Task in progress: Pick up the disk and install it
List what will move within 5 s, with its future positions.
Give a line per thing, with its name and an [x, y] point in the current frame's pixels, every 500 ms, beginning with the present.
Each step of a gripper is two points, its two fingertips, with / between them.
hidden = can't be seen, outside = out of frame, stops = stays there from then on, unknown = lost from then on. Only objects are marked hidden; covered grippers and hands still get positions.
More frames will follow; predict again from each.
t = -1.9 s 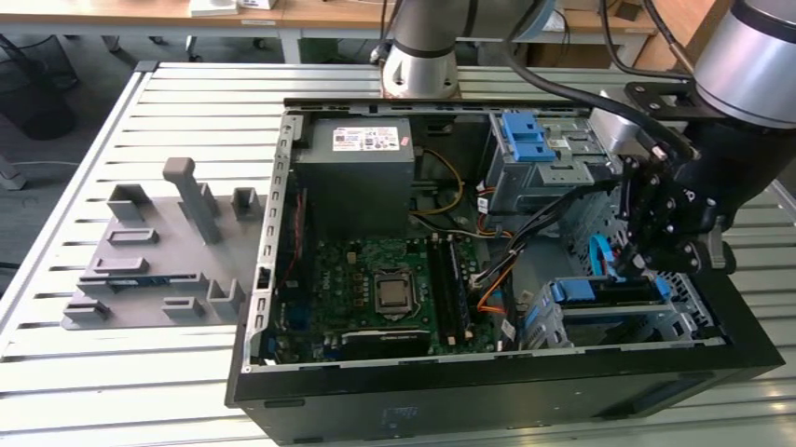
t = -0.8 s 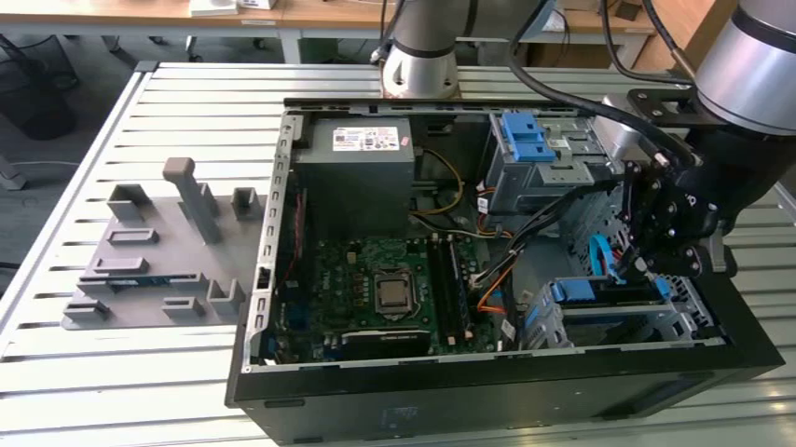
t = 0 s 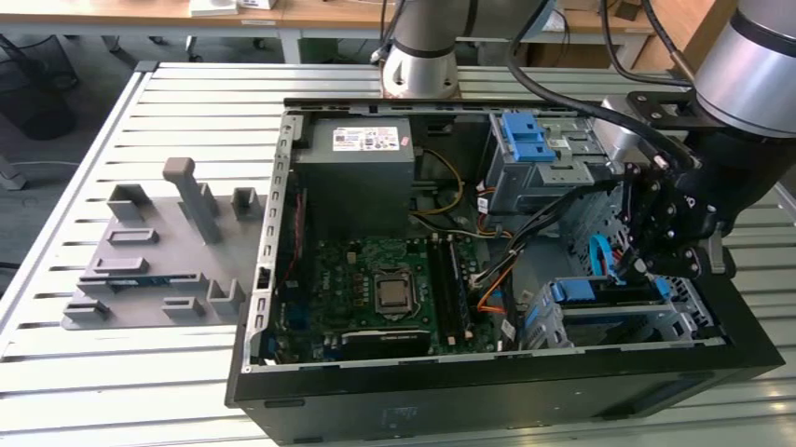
gripper: [631, 273]/[631, 273] [631, 273]/[631, 273] [632, 272]/[632, 272] [633, 270]/[633, 271] [635, 267]/[635, 268] [636, 266]/[637, 266] [636, 266]/[637, 266] [636, 266]/[636, 266] [637, 264]/[638, 265] [643, 258]/[643, 258] [648, 251]/[649, 251]

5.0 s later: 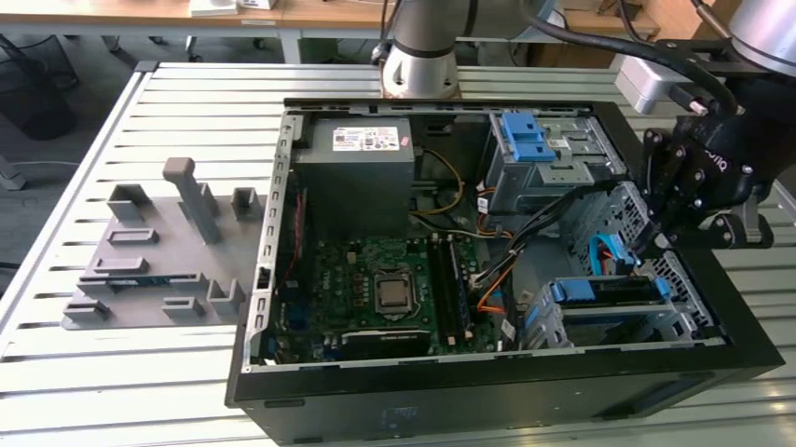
gripper: [648, 251]/[649, 251] [643, 245]/[650, 257] [631, 244]/[641, 262] [627, 249]/[637, 267] [624, 253]/[634, 271] [621, 258]/[630, 274] [620, 263]/[622, 269] stops

